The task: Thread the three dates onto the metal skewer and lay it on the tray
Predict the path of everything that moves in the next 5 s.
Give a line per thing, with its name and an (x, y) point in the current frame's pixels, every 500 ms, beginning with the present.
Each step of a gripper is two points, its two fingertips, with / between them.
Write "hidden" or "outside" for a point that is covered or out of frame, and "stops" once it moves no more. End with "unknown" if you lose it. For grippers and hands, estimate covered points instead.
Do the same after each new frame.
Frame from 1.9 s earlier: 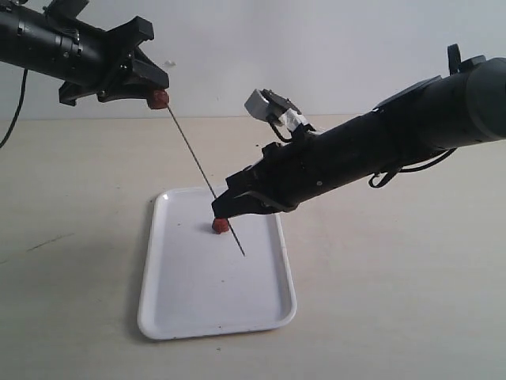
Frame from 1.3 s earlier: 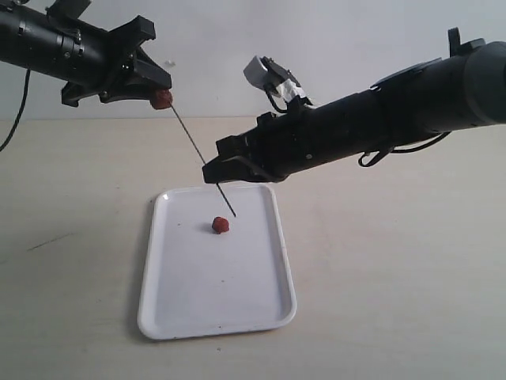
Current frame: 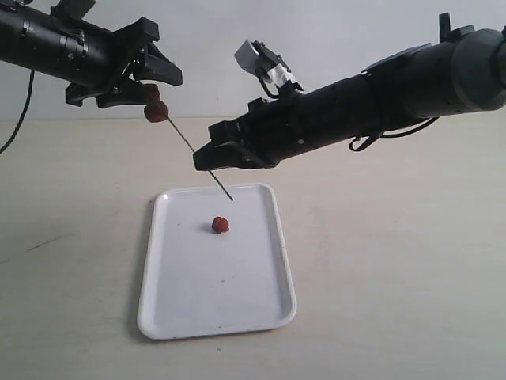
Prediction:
thin metal skewer: (174, 126) (209, 111) (277, 91) (315, 129) (319, 131) (321, 133) (321, 135) (320, 136) (319, 136) (313, 144) (283, 154)
red date: (156, 112) (195, 101) (263, 84) (300, 122) (303, 124) (304, 127) (304, 129) (304, 130) (303, 130) (296, 138) (267, 147)
red date: (149, 93) (187, 88) (255, 72) (291, 112) (293, 115) (294, 118) (294, 120) (293, 121) (292, 120) (287, 129) (259, 138)
red date: (221, 225) (221, 225) (221, 225) (221, 225) (221, 225) (221, 225) (221, 226) (219, 226) (216, 223) (197, 191) (164, 130)
robot's left gripper: (155, 98)/(184, 78) (141, 100)/(170, 83) (172, 134)/(204, 134) (207, 202)/(238, 218) (199, 199)/(228, 219) (203, 199)/(234, 215) (203, 218)/(237, 229) (212, 226)/(229, 232) (212, 226)/(229, 232) (193, 197)/(211, 201) (154, 125)/(169, 116)
robot's right gripper: (193, 161)/(194, 161) (229, 149)/(230, 149) (302, 127)/(303, 127) (341, 158)/(342, 157) (346, 158)/(347, 158) (348, 159)/(350, 158) (348, 162)/(349, 162) (348, 162)/(349, 162) (347, 162)/(348, 161) (342, 162)/(343, 162) (303, 199)/(304, 198)

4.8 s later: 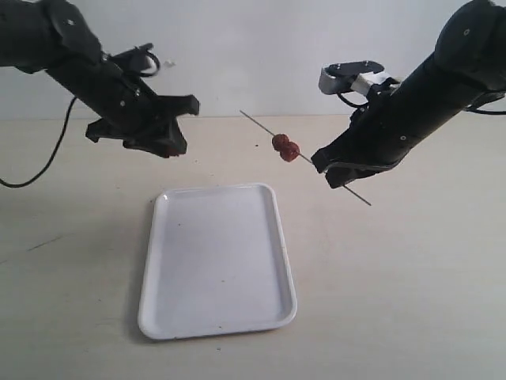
thin metal skewer: (305, 158) (250, 149) (217, 147) (211, 148) (213, 149) (214, 148) (213, 140) (212, 137) (211, 134) (212, 134) (212, 130)
red date: (289, 151) (234, 141) (202, 139) (197, 141) (198, 141) (199, 140) (200, 134) (200, 130) (199, 128) (200, 128) (201, 124)
red date: (281, 142) (228, 131) (196, 128) (190, 129) (191, 130) (192, 128) (194, 122) (194, 118) (193, 116) (194, 116) (197, 113)
red date: (172, 150) (153, 100) (143, 76) (145, 73) (150, 73) (153, 72) (148, 68) (149, 67) (152, 67) (154, 66) (160, 66)
robot's left gripper: (167, 154)/(185, 149) (145, 94)/(158, 83) (139, 80)/(151, 67) (141, 80)/(153, 67) (155, 80)/(167, 68) (150, 78)/(163, 66) (144, 74)/(157, 63) (144, 73)/(157, 62) (150, 73)/(163, 62) stops
robot's right gripper: (328, 184)/(329, 183) (266, 187)/(267, 187) (239, 184)/(240, 184) (235, 180)/(235, 180) (237, 177)/(238, 178) (238, 183)/(239, 183) (238, 173)/(239, 174) (235, 175)/(236, 175) (234, 169)/(235, 170) stops

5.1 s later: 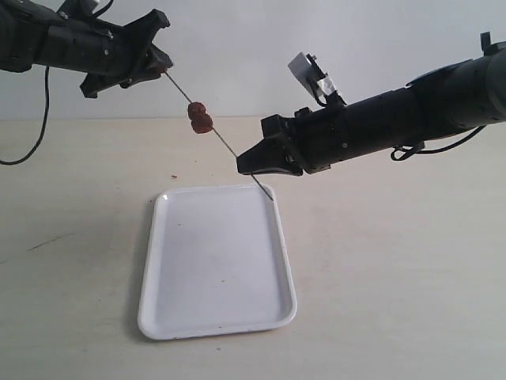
thin metal skewer: (212, 128) (211, 108) (214, 104) (217, 101) (221, 109) (233, 123) (233, 169) (225, 236) (229, 243) (235, 248) (242, 248)
red date: (202, 123) (204, 106) (208, 104) (213, 102) (216, 110) (223, 116) (226, 158) (220, 223) (223, 230) (227, 234) (234, 233)
red date: (197, 112) (201, 96) (206, 94) (210, 93) (213, 100) (220, 104) (225, 146) (221, 211) (224, 218) (228, 222) (233, 222)
red date: (162, 66) (183, 68) (194, 74) (206, 80) (207, 89) (212, 93) (220, 134) (219, 200) (222, 208) (225, 212) (228, 213)
robot's left gripper: (159, 72)/(172, 61) (179, 74)/(193, 62) (206, 79)/(220, 68) (207, 85)/(222, 76) (197, 92)/(225, 76) (119, 84)/(120, 83) (24, 126)/(25, 126) (29, 108)/(29, 108) (45, 103)/(45, 103) (74, 101)/(75, 100) outside
robot's right gripper: (236, 165)/(237, 166) (234, 146)/(234, 147) (235, 135)/(235, 135) (237, 138)/(238, 138) (240, 146)/(241, 147) (268, 152)/(269, 152) (214, 214)/(216, 214) (223, 277)/(225, 277) (218, 280)/(232, 281) (200, 275)/(227, 276) (279, 187)/(307, 182)

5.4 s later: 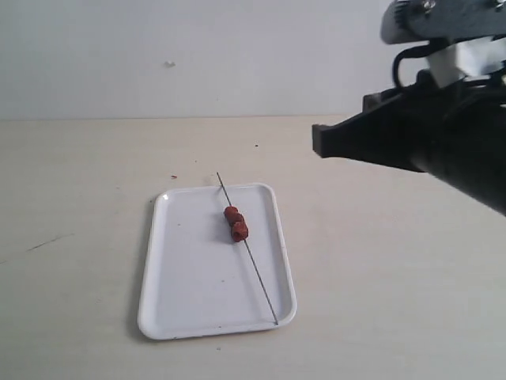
robot's right gripper: (368, 107)/(368, 107) (409, 68)/(409, 68) outside outside outside outside outside stops

